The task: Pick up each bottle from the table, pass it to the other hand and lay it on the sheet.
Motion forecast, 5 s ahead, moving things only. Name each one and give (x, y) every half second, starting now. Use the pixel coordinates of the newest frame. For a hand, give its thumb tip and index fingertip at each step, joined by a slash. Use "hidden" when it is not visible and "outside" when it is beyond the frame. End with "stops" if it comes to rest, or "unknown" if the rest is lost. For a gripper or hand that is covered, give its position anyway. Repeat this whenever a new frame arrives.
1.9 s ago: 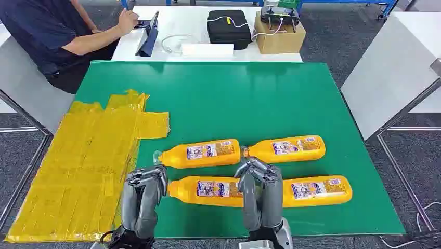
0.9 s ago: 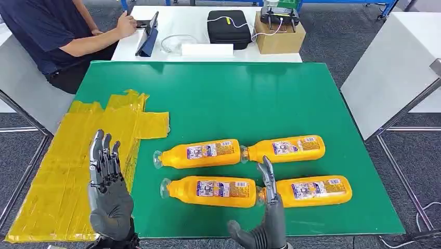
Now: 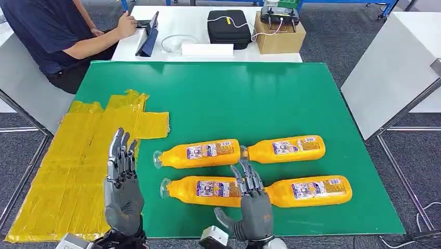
orange detergent bottle: (210, 191) (210, 191) (210, 191) (210, 191) (209, 190) (206, 186) (205, 179) (203, 177) (202, 178) (201, 169) (200, 166)
orange detergent bottle: (306, 191) (306, 191) (306, 191) (306, 191) (306, 191) (305, 191) (301, 191) (302, 194) (306, 211) (307, 207) (305, 201)
left robot hand: (112, 177)/(121, 129) (118, 175)/(130, 127) (121, 174)/(136, 125) (122, 172)/(136, 125) (128, 171)/(143, 123) (136, 169)/(154, 121) (142, 167)/(162, 120) (131, 179)/(154, 119) (112, 174)/(121, 127) (127, 170)/(104, 135) (143, 172)/(109, 136)
right robot hand: (216, 210)/(232, 166) (212, 213)/(223, 168) (215, 217)/(222, 172) (218, 217)/(223, 173) (222, 210)/(223, 169) (225, 204)/(223, 164) (223, 197)/(219, 165) (226, 200)/(221, 167) (222, 207)/(226, 172) (215, 202)/(229, 166) (211, 200)/(228, 163)
human hand on the right: (98, 31)/(104, 34) (98, 31)/(105, 34) (99, 31)/(105, 34) (99, 31)/(105, 34) (99, 31)/(105, 34) (99, 31)/(105, 34) (98, 39)/(104, 42) (97, 40)/(103, 43) (96, 34)/(102, 37) stops

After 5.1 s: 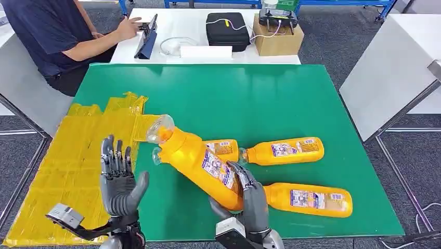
orange detergent bottle: (199, 166) (178, 175) (168, 186) (165, 191) (164, 193) (147, 186) (121, 180) (122, 191) (124, 198) (129, 190) (134, 181)
left robot hand: (145, 173)/(111, 136) (172, 202)/(150, 138) (182, 204)/(163, 142) (188, 205)/(175, 151) (187, 206)/(183, 170) (164, 202)/(157, 169) (132, 195)/(120, 159) (134, 201)/(130, 171) (136, 205)/(137, 179) (134, 200)/(132, 169) (133, 195)/(126, 158)
right robot hand: (211, 199)/(227, 162) (197, 208)/(207, 166) (190, 214)/(191, 171) (187, 217)/(184, 174) (186, 219)/(184, 177) (191, 221)/(197, 174) (211, 226)/(227, 175) (244, 234)/(253, 188) (274, 240)/(279, 198) (294, 236)/(300, 195) (313, 231)/(321, 192)

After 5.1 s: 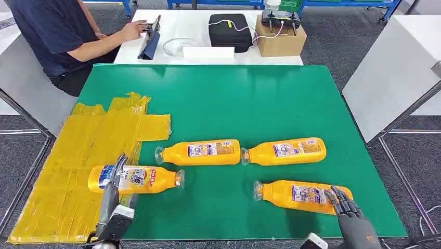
orange detergent bottle: (135, 180) (135, 180) (135, 180) (135, 180) (135, 180) (132, 179) (92, 176) (7, 170) (38, 111) (94, 46) (123, 47)
orange detergent bottle: (305, 196) (305, 196) (305, 195) (306, 193) (307, 191) (306, 194) (288, 193) (248, 181) (223, 181) (201, 184) (187, 193)
left robot hand: (132, 194)/(125, 155) (129, 193)/(128, 150) (127, 192)/(132, 145) (127, 190)/(136, 142) (131, 189)/(141, 140) (134, 188)/(149, 140) (137, 194)/(155, 145) (170, 199)/(157, 144) (189, 200)/(170, 144) (201, 208)/(186, 147) (201, 208)/(186, 147)
right robot hand: (317, 230)/(325, 191) (319, 226)/(326, 189) (320, 222)/(328, 187) (320, 218)/(326, 183) (321, 215)/(326, 180) (323, 213)/(326, 184) (311, 216)/(312, 184) (270, 202)/(279, 169) (246, 201)/(253, 168) (223, 204)/(228, 169) (209, 208)/(212, 172)
human hand on the left: (139, 23)/(147, 21) (139, 22)/(147, 21) (138, 22)/(146, 21) (130, 28)/(137, 28) (105, 70)/(107, 78) (106, 152)/(95, 166) (74, 157)/(60, 177) (11, 143)/(4, 153) (45, 98)/(43, 107) (99, 62)/(109, 74) (118, 61)/(127, 72)
human hand on the right: (101, 34)/(107, 37) (101, 34)/(107, 37) (101, 34)/(107, 37) (102, 34)/(107, 38) (104, 38)/(106, 45) (97, 45)/(106, 45) stops

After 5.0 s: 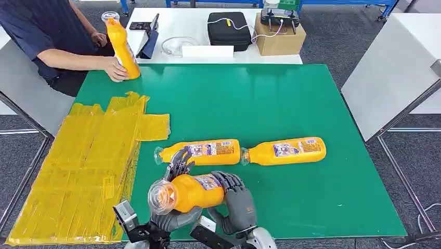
orange detergent bottle: (187, 193) (185, 191) (184, 191) (185, 190) (142, 181) (111, 172) (128, 162) (145, 153) (141, 155) stops
orange detergent bottle: (198, 153) (198, 153) (198, 153) (198, 153) (198, 153) (199, 152) (203, 149) (207, 145) (202, 146) (207, 145) (210, 144)
left robot hand: (201, 208)/(186, 147) (199, 206)/(191, 155) (199, 204)/(196, 174) (201, 203)/(194, 173) (166, 193)/(159, 164) (140, 183)/(135, 155) (152, 178)/(157, 148) (164, 172)/(179, 140) (153, 213)/(190, 165) (148, 199)/(186, 162) (142, 189)/(175, 150)
right robot hand: (209, 208)/(212, 172) (207, 208)/(209, 173) (206, 208)/(208, 173) (204, 206)/(209, 167) (207, 207)/(219, 165) (210, 202)/(228, 160) (217, 180)/(230, 143) (224, 157)/(232, 126) (222, 165)/(219, 136) (225, 164)/(226, 136) (225, 164)/(228, 137)
human hand on the left: (118, 61)/(127, 72) (134, 17)/(140, 23) (136, 21)/(142, 18) (136, 21)/(143, 18) (136, 21)/(143, 20) (137, 21)/(144, 22) (141, 23)/(148, 24) (145, 24)/(152, 26) (140, 21)/(147, 23) stops
human hand on the right: (97, 45)/(105, 45) (97, 34)/(104, 37) (99, 33)/(105, 36) (100, 33)/(106, 36) (100, 33)/(106, 36) (101, 33)/(107, 37) (105, 35)/(111, 38) (108, 36)/(114, 39) (103, 32)/(110, 35) stops

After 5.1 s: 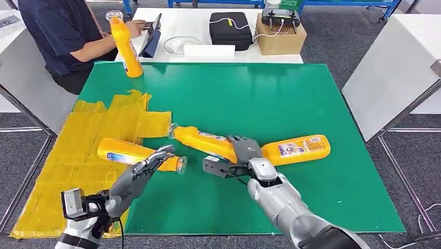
orange detergent bottle: (141, 155) (143, 149) (145, 143) (147, 138) (147, 137) (147, 137) (140, 137) (105, 133) (70, 129) (47, 119) (73, 87)
orange detergent bottle: (210, 144) (188, 141) (165, 138) (146, 149) (137, 171) (138, 178) (136, 178) (125, 175) (114, 171) (106, 168) (114, 165)
left robot hand: (141, 187)/(173, 147) (140, 184)/(158, 146) (139, 182)/(142, 145) (136, 182)/(134, 144) (132, 184)/(134, 143) (130, 185)/(133, 144) (130, 185)/(127, 146) (127, 184)/(119, 147) (124, 182)/(112, 148) (124, 180)/(108, 149) (133, 178)/(123, 145)
right robot hand: (225, 164)/(229, 137) (210, 165)/(213, 135) (195, 166)/(197, 133) (181, 177)/(180, 142) (174, 196)/(169, 161) (175, 200)/(169, 167) (179, 200)/(173, 166) (194, 194)/(194, 156) (209, 187)/(215, 146) (221, 182)/(233, 138) (226, 179)/(238, 134)
human hand on the left: (140, 21)/(147, 23) (139, 21)/(146, 22) (137, 20)/(145, 21) (136, 19)/(143, 21) (126, 21)/(132, 24) (97, 31)/(104, 36) (69, 51)/(74, 58) (55, 72)/(53, 85) (42, 93)/(33, 112) (37, 106)/(25, 129) (67, 88)/(64, 106)
human hand on the right: (104, 32)/(110, 35) (103, 32)/(109, 35) (101, 31)/(108, 34) (101, 31)/(107, 34) (101, 31)/(107, 34) outside (100, 41)/(106, 43) (99, 41)/(105, 44) (97, 42)/(105, 45) (96, 43)/(104, 45) outside

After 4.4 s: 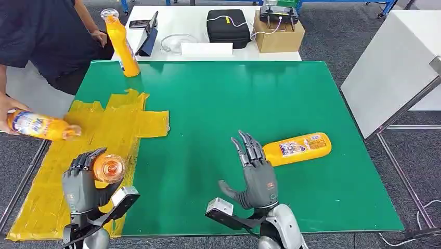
orange detergent bottle: (41, 126) (67, 94) (94, 62) (105, 48) stops
orange detergent bottle: (105, 169) (112, 166) (120, 163) (125, 151) (126, 147) (125, 147) (125, 147) (125, 147) (125, 147) (94, 145) (37, 123)
left robot hand: (122, 180)/(105, 149) (131, 178)/(120, 146) (141, 176)/(135, 142) (144, 186)/(142, 154) (103, 187)/(110, 149) (65, 177)/(81, 134) (48, 173)/(72, 128) (42, 169)/(69, 123) (44, 160)/(70, 117) (46, 157)/(72, 115) (49, 156)/(74, 115)
right robot hand: (220, 182)/(232, 138) (225, 179)/(237, 135) (230, 177)/(243, 131) (232, 176)/(243, 131) (252, 179)/(261, 137) (282, 176)/(291, 136) (304, 169)/(313, 131) (302, 166)/(307, 138) (296, 159)/(296, 129) (292, 160)/(287, 132) (290, 164)/(288, 137)
human hand on the left: (31, 110)/(17, 133) (61, 91)/(56, 110) (91, 73)/(96, 87) (101, 61)/(107, 72) (95, 65)/(97, 74) (92, 73)/(94, 80) (89, 79)/(91, 86) (77, 101)/(79, 109) (74, 119)/(68, 139) (72, 132)/(58, 159) (33, 113)/(23, 137)

